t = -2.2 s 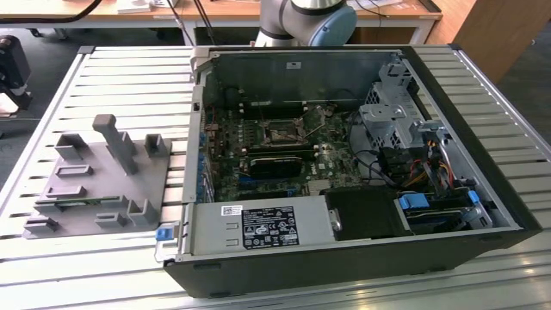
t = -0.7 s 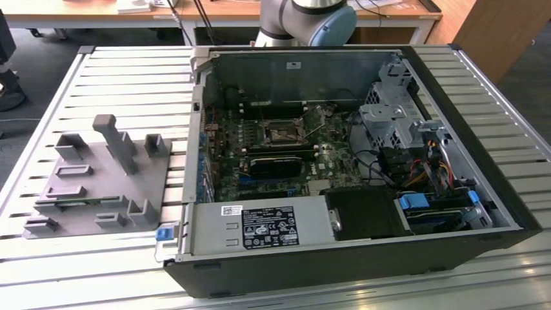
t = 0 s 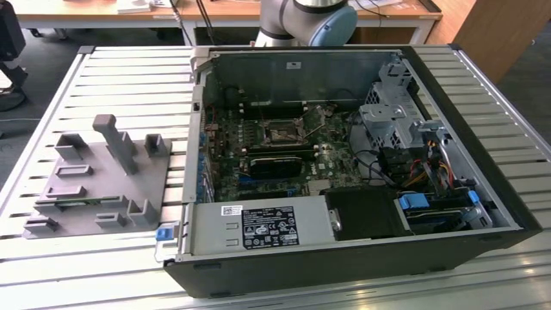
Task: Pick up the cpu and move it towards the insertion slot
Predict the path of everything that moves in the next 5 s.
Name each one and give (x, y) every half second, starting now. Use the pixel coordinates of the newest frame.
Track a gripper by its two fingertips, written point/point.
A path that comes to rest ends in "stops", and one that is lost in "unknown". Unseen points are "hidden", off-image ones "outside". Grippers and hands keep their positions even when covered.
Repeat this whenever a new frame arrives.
silver square CPU: (0, 83) (3, 82) (7, 80) (12, 79) (18, 77) (24, 75) (30, 74) (35, 72) (39, 71) (44, 70) (47, 68)
gripper: (23, 81)/outside (28, 81)/outside (34, 80)/outside (41, 78)/(5, 79) (48, 76)/(12, 77) (53, 74)/(18, 75) (57, 73)/(22, 74) (62, 71)/(27, 72) (66, 70)/(31, 71) (69, 69)/(35, 70) (74, 68)/(40, 69)

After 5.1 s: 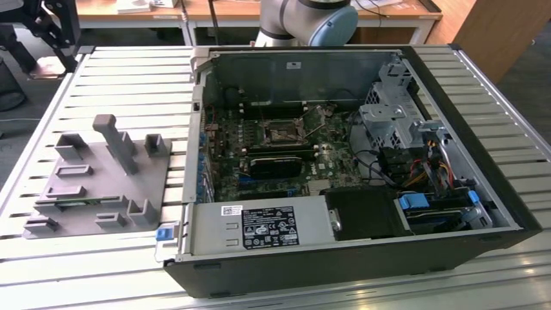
silver square CPU: (48, 68) (53, 66) (57, 65) (61, 65) (66, 63) (72, 62) (77, 61) (87, 61) (96, 60) (104, 60) (113, 60)
gripper: (74, 67)/(41, 68) (78, 66)/(45, 67) (82, 65)/(49, 66) (86, 64)/(53, 65) (91, 63)/(58, 64) (96, 62)/(63, 63) (102, 61)/(70, 62) (111, 61)/(79, 62) (120, 60)/(88, 61) (128, 60)/(97, 61) (137, 60)/(105, 61)

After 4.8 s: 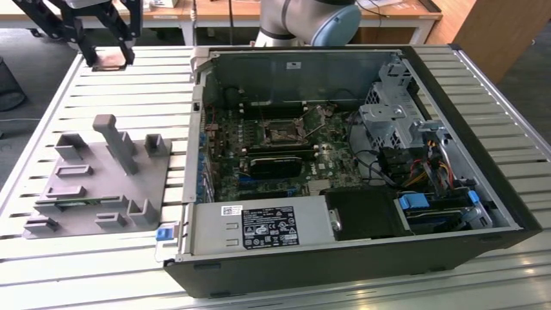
silver square CPU: (109, 60) (118, 60) (127, 59) (135, 59) (143, 59) (151, 58) (160, 58) (168, 58) (176, 57) (184, 57) (192, 57)
gripper: (133, 60)/(102, 61) (142, 60)/(111, 61) (150, 59)/(119, 60) (158, 59)/(127, 60) (165, 59)/(135, 60) (173, 59)/(143, 59) (181, 58)/(151, 59) (188, 58)/(158, 59) (196, 58)/(166, 59) (203, 57)/(173, 58) (211, 57)/(181, 58)

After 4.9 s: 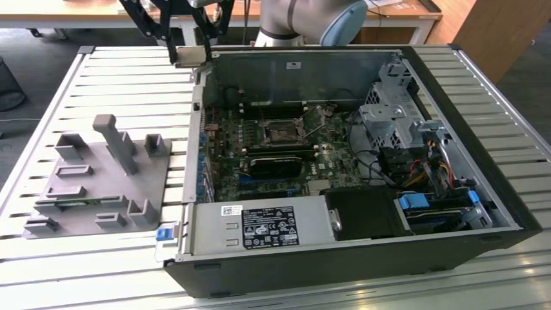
silver square CPU: (190, 57) (197, 56) (205, 56) (213, 56) (220, 55) (227, 55) (233, 55) (238, 54) (243, 53) (247, 52) (251, 50)
gripper: (209, 57)/(179, 58) (216, 57)/(187, 58) (223, 56)/(194, 57) (230, 56)/(201, 57) (237, 56)/(208, 57) (244, 56)/(215, 56) (250, 55)/(221, 56) (256, 55)/(227, 56) (260, 53)/(232, 54) (264, 52)/(236, 52) (268, 50)/(240, 51)

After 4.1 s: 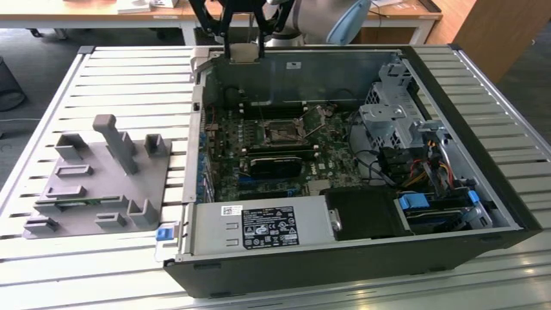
silver square CPU: (244, 53) (248, 52) (252, 50) (256, 48) (260, 46) (264, 45) (269, 44) (273, 42) (277, 41) (282, 41) (286, 41)
gripper: (261, 53)/(233, 54) (265, 51)/(237, 52) (268, 50)/(241, 50) (272, 48)/(244, 49) (275, 46)/(247, 47) (278, 44)/(251, 45) (283, 43)/(256, 44) (288, 42)/(261, 43) (292, 42)/(265, 43) (295, 42)/(269, 43) (301, 43)/(274, 43)

